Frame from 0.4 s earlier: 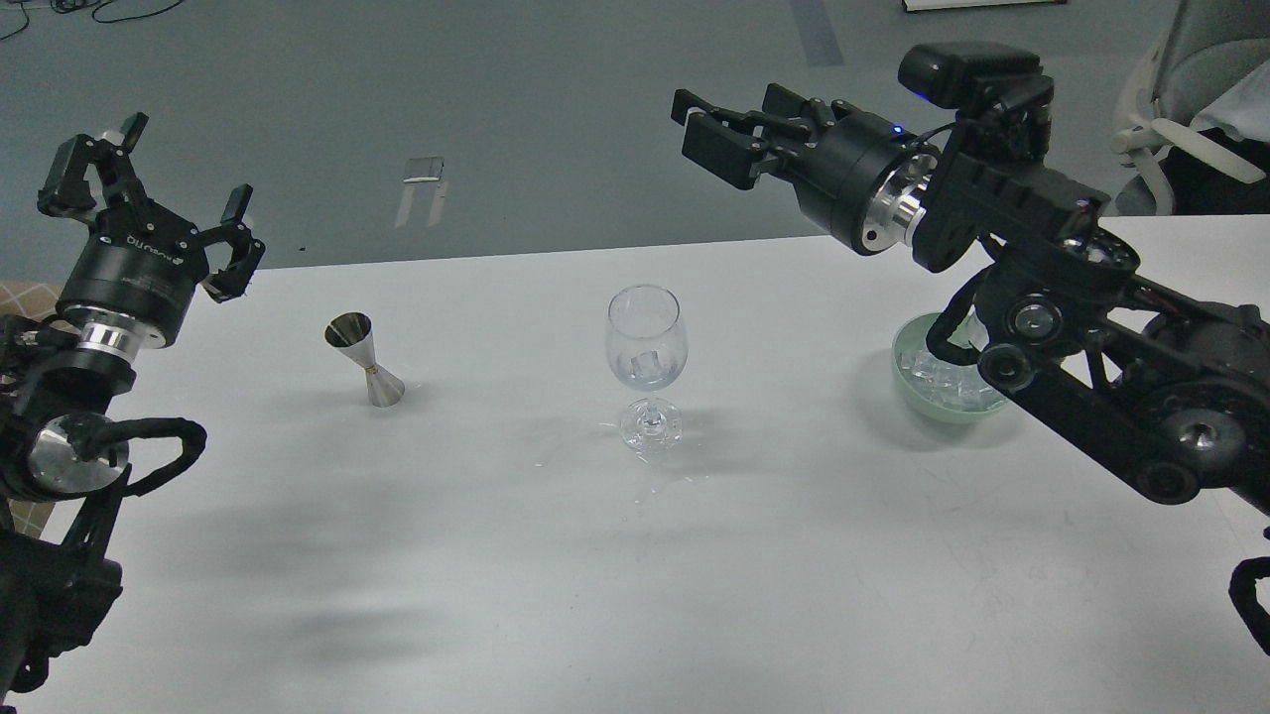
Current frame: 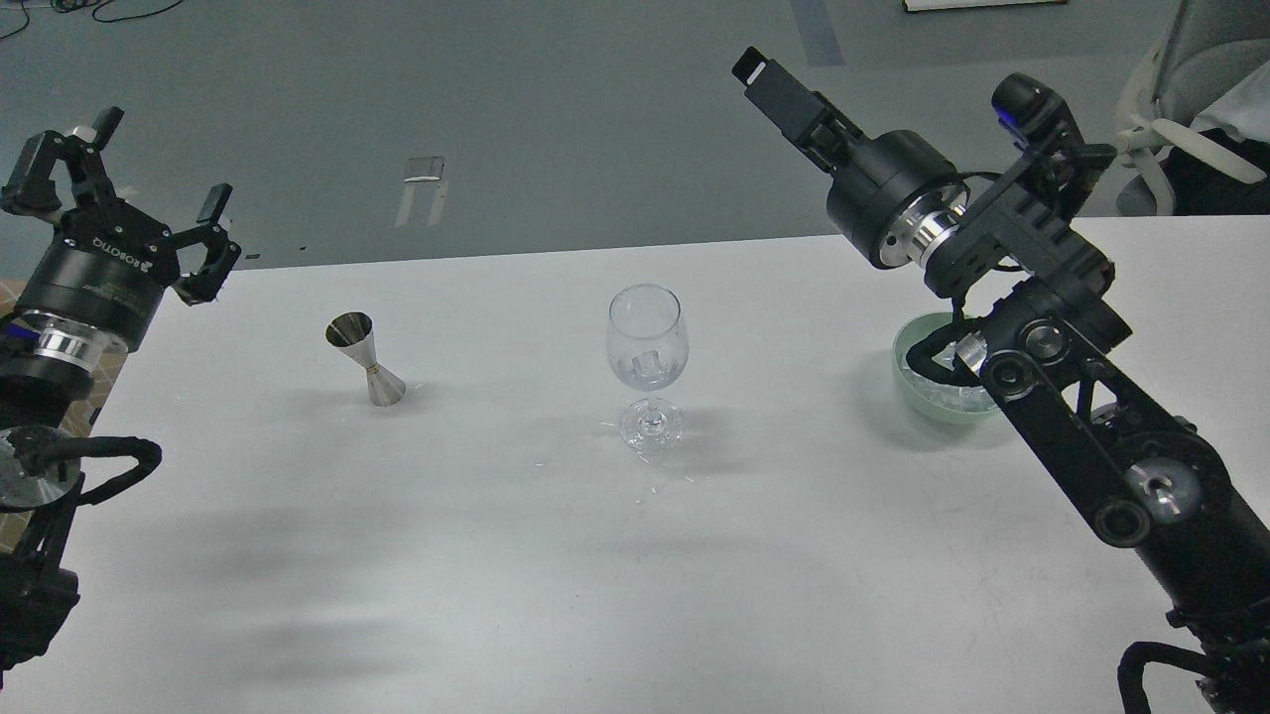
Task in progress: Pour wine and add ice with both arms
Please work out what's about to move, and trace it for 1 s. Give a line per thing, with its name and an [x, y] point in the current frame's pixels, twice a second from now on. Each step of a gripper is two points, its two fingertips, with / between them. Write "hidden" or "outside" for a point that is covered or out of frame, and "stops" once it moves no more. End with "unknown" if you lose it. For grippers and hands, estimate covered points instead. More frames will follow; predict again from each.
robot's left gripper: [114, 114]/[216, 182] [128, 112]/[229, 180] [210, 89]/[299, 159]
robot's right gripper: [743, 68]/[799, 119] [860, 5]/[832, 107] outside/[848, 87]

